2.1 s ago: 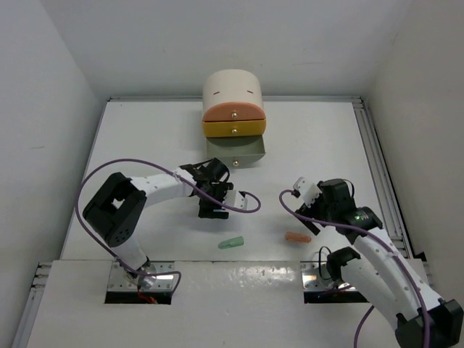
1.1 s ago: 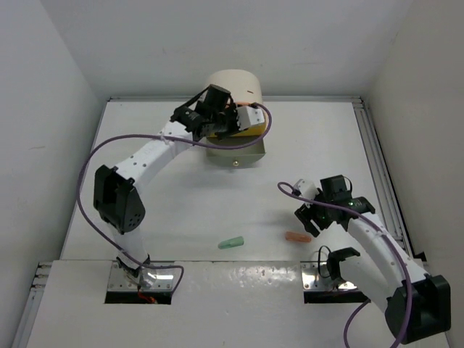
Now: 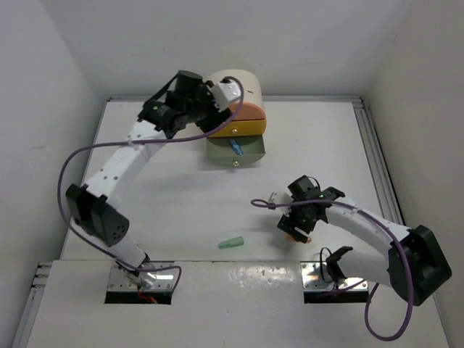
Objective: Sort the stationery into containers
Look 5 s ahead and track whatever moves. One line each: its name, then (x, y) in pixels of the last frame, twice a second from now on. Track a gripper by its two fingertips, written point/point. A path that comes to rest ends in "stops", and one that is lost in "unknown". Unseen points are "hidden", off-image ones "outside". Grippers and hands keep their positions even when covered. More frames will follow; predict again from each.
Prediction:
orange correction tape: (298, 237) hidden hidden hidden (237, 153) hidden hidden hidden hidden hidden hidden
green correction tape: (231, 243) (231, 243) (231, 243) (231, 243) (231, 243) (231, 243) (231, 243) hidden hidden (223, 133) (208, 135)
robot's left gripper: (210, 107)/(220, 123) (190, 135)/(201, 148) (176, 135)/(188, 147) (171, 150)/(183, 160) (167, 151)/(179, 161) (154, 147)/(167, 153) (150, 151)/(164, 156) (148, 154)/(162, 159) (151, 154)/(163, 159) (171, 144)/(178, 148) (201, 141)/(203, 144)
robot's right gripper: (296, 239)/(303, 222) (300, 239)/(303, 229) (275, 182)/(277, 178) (248, 148)/(249, 143) (246, 152)/(246, 139) (248, 220)/(246, 208) (241, 247)/(238, 233) (235, 247)/(233, 234) (240, 237)/(240, 232) (227, 145)/(230, 143) (209, 146)/(211, 145)

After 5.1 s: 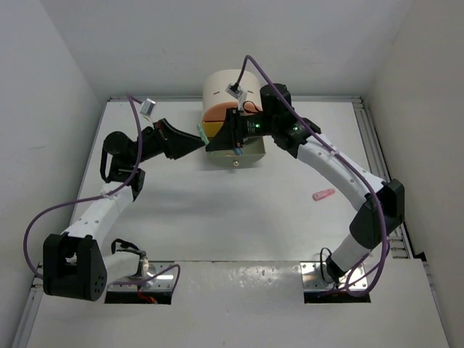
green correction tape: (204, 136) (201, 137) (212, 128) (220, 121) hidden hidden hidden (235, 150) stops
robot's left gripper: (202, 138)/(204, 142) (206, 136)/(206, 139) (211, 118)/(214, 121) (231, 133)/(234, 138) (235, 132)/(237, 138) (235, 140)/(237, 151) (244, 133)/(248, 148) (236, 113)/(243, 129) (206, 125)/(214, 136) (187, 133)/(196, 141) (181, 139)/(190, 147)
robot's right gripper: (207, 148)/(209, 147) (204, 150)/(206, 149) (236, 138)/(244, 138) (302, 176)/(312, 167) (319, 191)/(327, 177) (321, 196)/(327, 181) (325, 200)/(325, 186) (322, 202)/(320, 192) (297, 180)/(297, 176) (246, 144)/(246, 139) (242, 148)/(243, 135)

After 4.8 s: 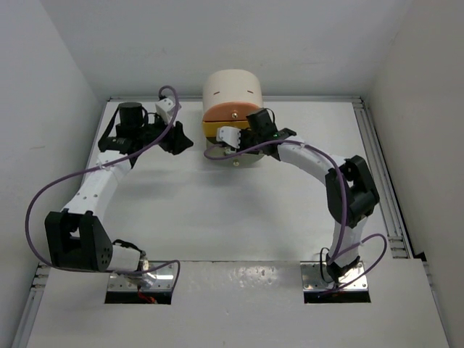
robot's left gripper: (183, 134)/(193, 142) (179, 143)/(186, 152) (204, 176)/(204, 176) (212, 178)/(212, 178) (225, 179)/(225, 179) (232, 180)/(232, 180) (240, 167)/(240, 167) (239, 150)/(239, 150) (245, 155)/(245, 155) (247, 161)/(247, 161) (250, 164)/(250, 164)
robot's right gripper: (243, 146)/(243, 142) (238, 140)/(241, 127) (243, 82)/(250, 76) (235, 92)/(240, 88) (234, 98)/(241, 94) (235, 98)/(242, 94) (236, 98)/(243, 93) stops

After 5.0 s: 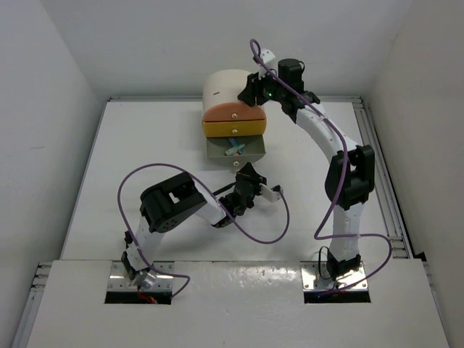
cream rounded drawer cabinet: (233, 111) (233, 111) (232, 109) (230, 108) (229, 107) (227, 105) (224, 102) (218, 100) (215, 98) stops
grey-green drawer: (236, 150) (236, 150) (237, 147) (235, 145) (233, 143) (232, 140) (228, 137) (218, 135) (212, 133) stops
salmon drawer: (234, 112) (234, 112) (233, 110) (232, 109) (231, 109) (229, 109) (225, 108) (217, 105) (212, 103) stops
blue correction tape: (236, 146) (236, 146) (236, 142) (235, 140) (234, 138) (233, 136) (231, 133) hidden hidden hidden hidden
green correction tape: (235, 149) (235, 149) (235, 145) (235, 143) (232, 141) (231, 137) (227, 134) (218, 131) (213, 129) hidden (213, 129)
robot's left gripper: (250, 164)/(250, 164) (250, 160)/(250, 160) (251, 154)/(251, 154) (242, 156)/(242, 156) (241, 150)/(241, 150) (244, 147)/(244, 147) (237, 144)/(237, 144) (236, 132)/(236, 132) (231, 126)/(231, 126) (226, 114)/(226, 114) (183, 94)/(183, 94)
robot's right gripper: (239, 97)/(246, 93) (239, 98)/(246, 93) (239, 97)/(246, 92) (240, 97)/(245, 93) (239, 97)/(244, 94) (240, 96)/(244, 93) (238, 99)/(243, 96) (234, 114)/(245, 107) (236, 102)/(250, 97) (243, 89)/(248, 87) (224, 108)/(224, 107)

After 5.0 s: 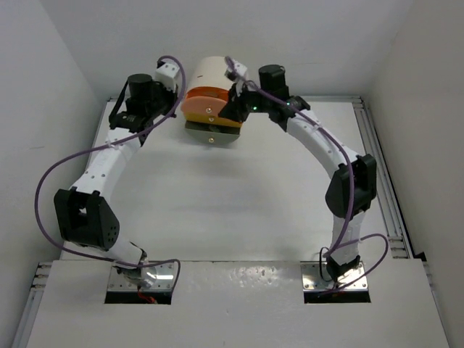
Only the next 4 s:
grey-green drawer: (212, 133) (212, 133) (212, 132) (212, 130) (213, 130) (213, 129) (216, 126) stops
salmon drawer: (212, 103) (213, 101) (214, 97) (214, 94) (214, 94) (214, 94) (216, 93) stops
robot's left gripper: (180, 100)/(180, 100) (181, 134)/(181, 134) (192, 149)/(192, 149) (204, 152)/(204, 152) (204, 145)/(204, 145) (209, 137)/(209, 137) (212, 129)/(212, 129) (214, 122)/(214, 122) (213, 131)/(213, 131)
robot's right gripper: (218, 114)/(219, 114) (211, 120)/(212, 119) (217, 108)/(218, 106) (206, 92)/(214, 83) (220, 57)/(230, 53) (220, 73)/(227, 71) (221, 77)/(227, 75) stops

